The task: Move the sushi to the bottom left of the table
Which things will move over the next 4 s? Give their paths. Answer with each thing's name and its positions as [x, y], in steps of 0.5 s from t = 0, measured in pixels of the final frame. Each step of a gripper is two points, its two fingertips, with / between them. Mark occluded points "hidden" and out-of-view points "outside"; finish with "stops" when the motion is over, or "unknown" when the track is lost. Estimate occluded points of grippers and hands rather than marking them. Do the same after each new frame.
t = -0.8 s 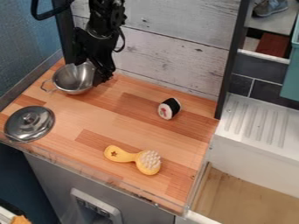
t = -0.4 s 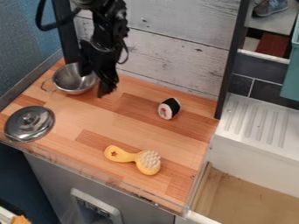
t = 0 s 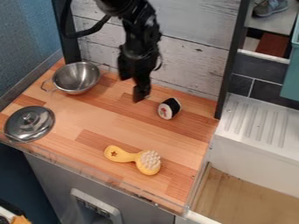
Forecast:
sushi roll: [169, 108] [169, 108] [169, 108] [169, 109] [168, 109] [135, 104] [103, 98] [72, 114] [65, 131]
black robot gripper: [122, 79]/[136, 101] [157, 73]/[169, 96] [171, 93]/[182, 115] [170, 101]/[178, 118] [170, 103]/[176, 116] [136, 96]/[144, 110] [102, 90]/[111, 103] [71, 106]/[80, 119] [64, 123]/[73, 135]

